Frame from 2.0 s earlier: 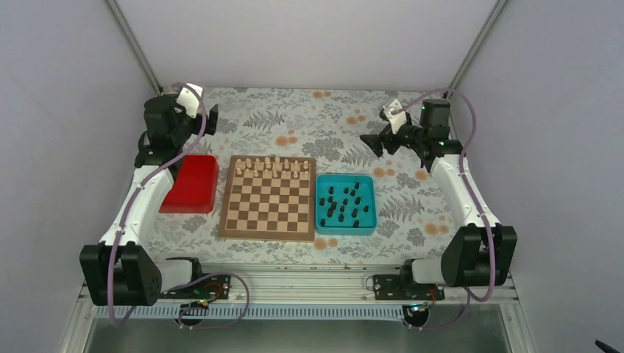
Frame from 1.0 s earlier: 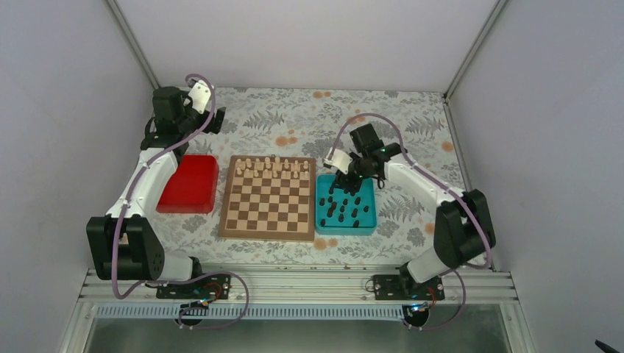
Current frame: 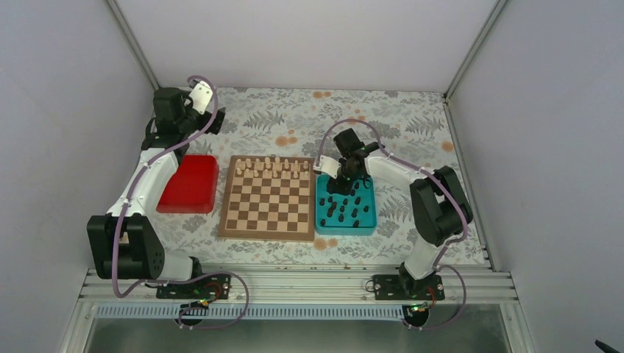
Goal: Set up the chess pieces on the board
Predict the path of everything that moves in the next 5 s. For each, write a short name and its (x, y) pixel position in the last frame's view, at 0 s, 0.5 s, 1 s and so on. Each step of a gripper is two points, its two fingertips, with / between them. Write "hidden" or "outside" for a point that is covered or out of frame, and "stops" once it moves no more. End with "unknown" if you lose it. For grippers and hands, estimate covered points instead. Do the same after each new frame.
robot's right gripper: (328, 191)/(332, 183) (329, 190)/(330, 187) (324, 181)/(325, 178) (302, 212)/(302, 209) (301, 224)/(301, 221) (299, 226)/(299, 223) (302, 229)/(301, 215) (327, 198)/(329, 187) (331, 211)/(333, 201) (329, 213)/(330, 204) (330, 210)/(330, 208)

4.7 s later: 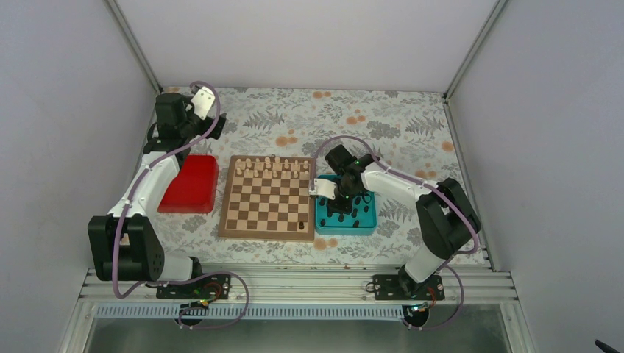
dark chess piece: (330, 212) hidden hidden hidden hidden (261, 223) stops
robot's left gripper: (196, 98)/(225, 115) (197, 98)/(226, 115) (185, 97)/(215, 112) (172, 96)/(203, 111) (171, 99)/(201, 114) (171, 101)/(201, 116) (171, 101)/(201, 116) (174, 102)/(203, 117) stops
robot's right gripper: (329, 211)/(330, 207) (323, 197)/(324, 194) (280, 190)/(280, 186) (258, 215)/(257, 212) (259, 223)/(258, 220) (260, 224)/(259, 221) (264, 231)/(261, 218) (309, 182)/(310, 169) (335, 205)/(337, 195) (332, 207)/(334, 198) (333, 208)/(335, 201)

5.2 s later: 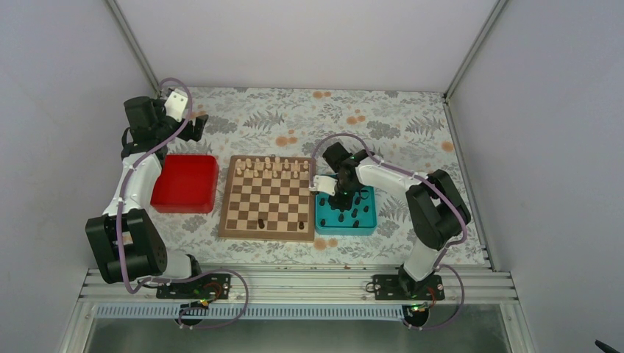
dark chess piece: (333, 206) hidden hidden (293, 217) (293, 222) stops
robot's right gripper: (334, 207)/(335, 203) (333, 194)/(334, 192) (305, 175)/(305, 173) (291, 208)/(291, 206) (296, 223)/(295, 221) (293, 224)/(293, 222) (293, 224)/(292, 222) (293, 227)/(292, 219) (325, 184)/(326, 176) (356, 198)/(359, 191) (358, 197)/(360, 191)

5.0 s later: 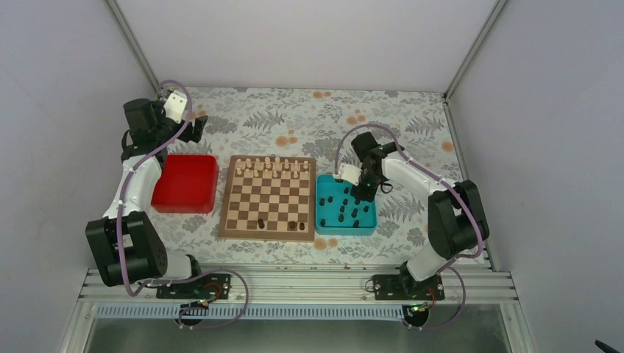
dark chess piece: (358, 201) (358, 201) (358, 199) hidden hidden hidden (282, 225) stops
robot's right gripper: (357, 198)/(360, 192) (357, 203)/(359, 197) (358, 200)/(359, 197) (314, 174)/(314, 171) (280, 209)/(279, 206) (286, 227)/(285, 224) (284, 228)/(283, 225) (281, 226)/(281, 223) (281, 226)/(280, 223) (283, 228)/(281, 217) (324, 180)/(326, 168)

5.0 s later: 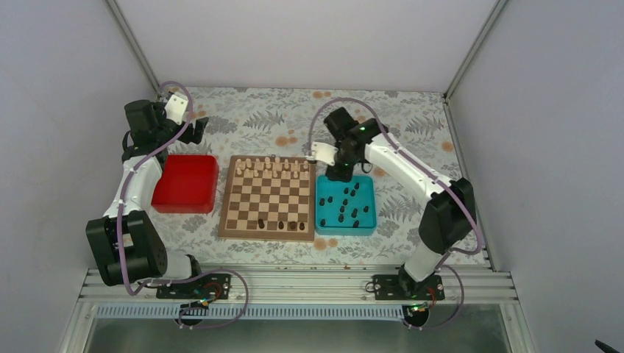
dark chess piece: (354, 213) (354, 213) (354, 213) (354, 213) (354, 213) (350, 200) hidden hidden hidden (272, 224) (272, 224)
robot's right gripper: (330, 180)/(333, 168) (351, 196)/(355, 187) (354, 210)/(358, 202) (353, 215)/(357, 207) (353, 214)/(356, 209) (350, 199)/(351, 197) (302, 185)/(302, 183) (272, 208)/(271, 205) (272, 222)/(272, 220) stops

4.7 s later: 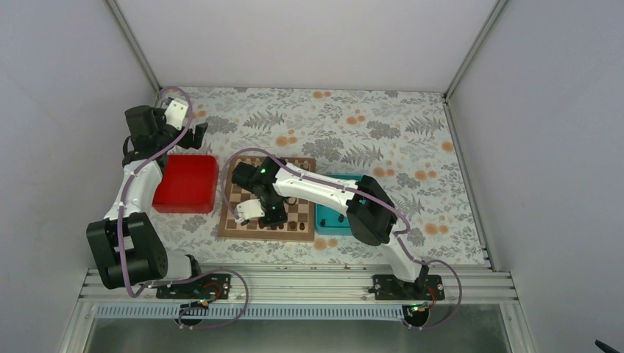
robot's right gripper: (273, 225)/(272, 223) (272, 225)/(272, 222) (270, 223)/(269, 220) (271, 223)/(270, 221) (273, 224)/(271, 213) (334, 178)/(338, 164) (346, 195)/(351, 184) (344, 194)/(348, 185) (344, 194)/(347, 187) (345, 194)/(347, 190) (343, 186)/(344, 184)

